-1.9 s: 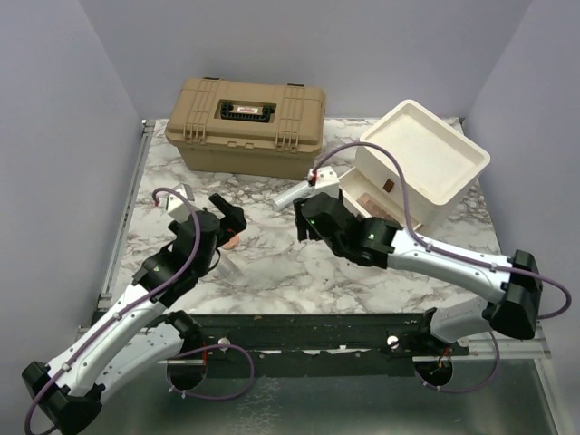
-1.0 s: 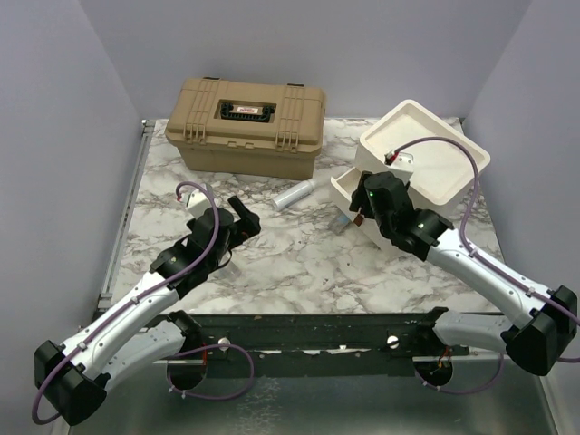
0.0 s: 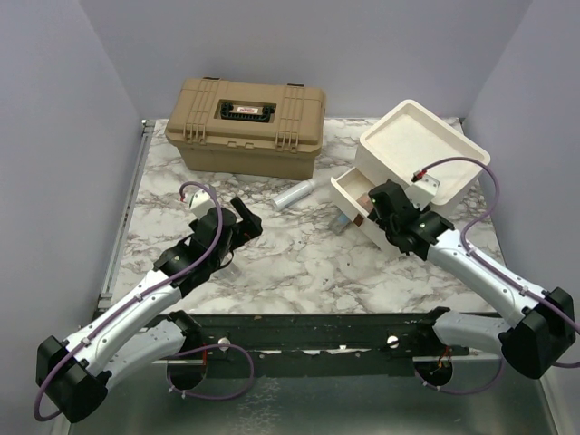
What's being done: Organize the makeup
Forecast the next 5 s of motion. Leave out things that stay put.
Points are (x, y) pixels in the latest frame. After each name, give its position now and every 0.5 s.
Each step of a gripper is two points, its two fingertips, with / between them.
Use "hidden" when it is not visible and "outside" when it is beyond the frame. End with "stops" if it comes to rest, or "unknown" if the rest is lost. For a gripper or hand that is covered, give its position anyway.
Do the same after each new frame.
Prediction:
robot's left gripper: (231, 232)/(259, 219) (231, 232)/(259, 219) (231, 233)/(259, 219) (231, 234)/(259, 220) (232, 234)/(259, 221) (232, 234)/(259, 221) (226, 232)/(252, 217) (211, 229)/(234, 211) (210, 234)/(235, 217) (208, 229)/(233, 213) (207, 229)/(233, 213)
robot's right gripper: (380, 210)/(400, 221) (381, 213)/(401, 223) (382, 212)/(402, 222) (378, 211)/(400, 222) (374, 206)/(404, 219) (336, 206)/(360, 203) (302, 227)/(319, 217) (268, 234)/(285, 225) (239, 240)/(253, 233) (232, 239)/(244, 233) (230, 239)/(240, 234)

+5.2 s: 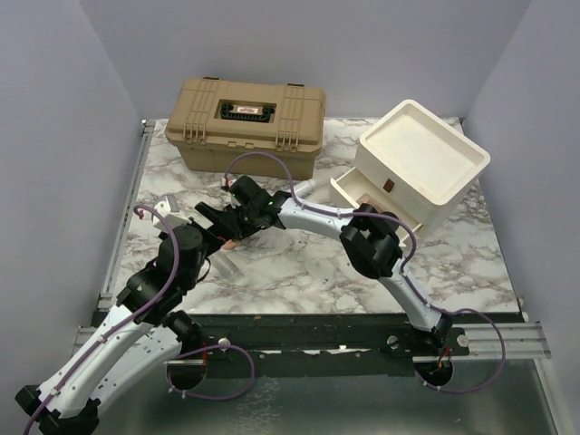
pink makeup puff: (230, 240) (250, 248) (276, 246) (312, 218) (359, 200) (366, 200) (367, 203) stops
robot's left gripper: (208, 230)/(233, 213) (209, 230)/(234, 213) (211, 231)/(236, 214) (221, 232)/(247, 216) (228, 232)/(254, 216) (230, 231)/(256, 216) (232, 232)/(259, 217) (257, 231)/(283, 223) (293, 225)/(316, 221) (339, 223)/(359, 223) (351, 224)/(362, 224)
robot's right gripper: (233, 240)/(239, 236) (251, 245)/(251, 245) (279, 250)/(279, 250) (316, 223)/(316, 223) (368, 203)/(368, 203) (379, 201)/(379, 201) (376, 206)/(377, 206) (368, 197)/(377, 200) (372, 168)/(396, 171) (380, 152)/(409, 155) (375, 160)/(401, 163)

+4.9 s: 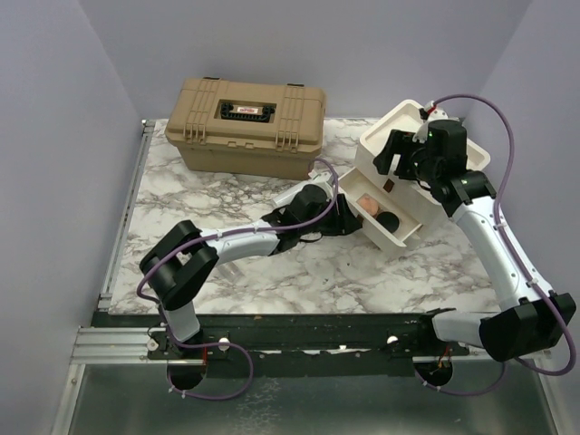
black round compact: (387, 221) (387, 221) (389, 221) (392, 219) (400, 213) hidden hidden hidden hidden hidden hidden
pink makeup puff: (368, 206) (368, 206) (369, 205) (372, 204) (381, 198) hidden hidden hidden hidden hidden hidden
cream drawer with brown handle: (378, 210) (378, 210) (381, 209) (385, 207) (393, 200) (399, 196) (401, 193) stops
robot's left gripper: (350, 225)/(361, 225) (355, 227)/(366, 227) (364, 221)/(372, 221) (369, 219)/(376, 220) (381, 211)/(386, 211) (388, 204)/(394, 205) (388, 205)/(397, 208) (385, 206)/(397, 209) (390, 206)/(402, 210) (369, 212)/(383, 220) (354, 209)/(372, 220)

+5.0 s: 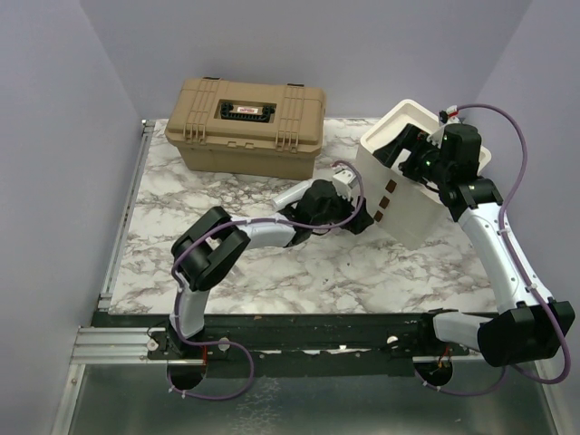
cream drawer with brown handle: (399, 208) (399, 208) (399, 208) (399, 208) (399, 208) (396, 211) (388, 216) (382, 221) (379, 224) (377, 226) (375, 227)
robot's left gripper: (355, 209)/(373, 221) (369, 220)/(386, 231) (371, 215)/(383, 223) (372, 215)/(382, 220) (375, 216)/(380, 218) (377, 219)/(377, 219) (371, 226)/(371, 226) (362, 234)/(362, 234) (360, 239)/(360, 239) stops

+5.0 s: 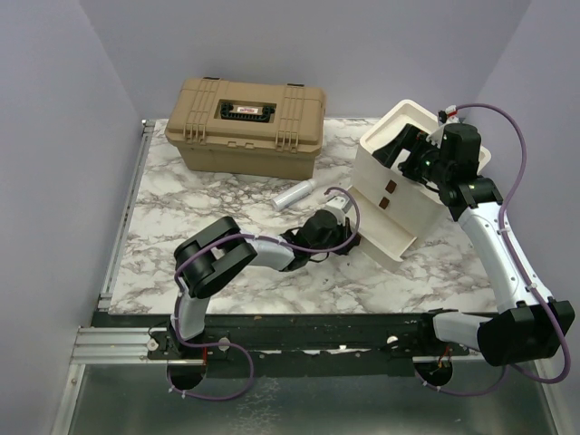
white spray bottle: (295, 194) (295, 194) (295, 194) (295, 194) (295, 194) (295, 194) (293, 195) (286, 203) (278, 210) (284, 196) (301, 183)
robot's left gripper: (356, 239)/(356, 239) (351, 237)/(363, 242) (335, 212)/(351, 219) (277, 199)/(304, 203) (272, 195)/(296, 206) (276, 202)/(290, 211) (275, 209)/(286, 215) (269, 212)/(281, 217) (272, 209)/(284, 212) (271, 196)/(283, 198) (285, 185)/(295, 187)
robot's right gripper: (374, 154)/(398, 165) (374, 154)/(398, 165) (370, 158)/(394, 162) (369, 157)/(392, 156) (368, 160)/(392, 159) (368, 163)/(391, 162) (366, 167)/(389, 168) (362, 166)/(381, 167) (360, 171)/(375, 170) (347, 182)/(362, 181) (331, 175)/(345, 183)

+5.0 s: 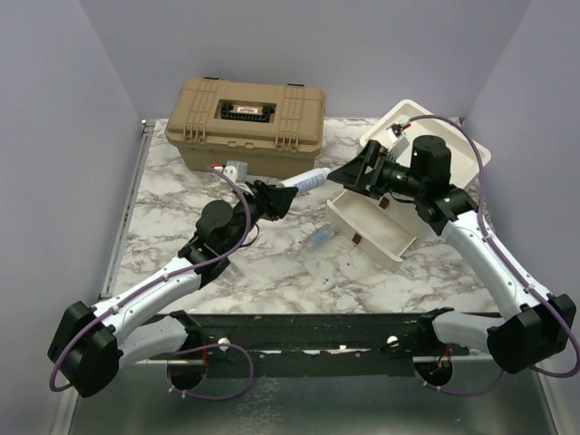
white spray bottle: (301, 183) (318, 176) (321, 172) (324, 168) (323, 164) (322, 162) (321, 164) (324, 169) (334, 175) (363, 201) (369, 217)
robot's left gripper: (285, 185)/(296, 187) (300, 181)/(309, 182) (302, 180)/(311, 181) (304, 179)/(312, 179) (304, 177)/(312, 178) (306, 178)/(313, 178) (306, 179)/(313, 180) (294, 184)/(314, 186) (258, 188)/(284, 183) (265, 196)/(291, 190) (266, 196)/(292, 190)
robot's right gripper: (330, 175)/(345, 184) (324, 167)/(334, 181) (323, 167)/(327, 177) (322, 166)/(326, 174) (319, 162)/(323, 170) (317, 163)/(321, 171) (315, 163)/(320, 169) (314, 177)/(321, 180) (327, 178)/(338, 176) (361, 211)/(375, 205) (369, 219)/(381, 212)

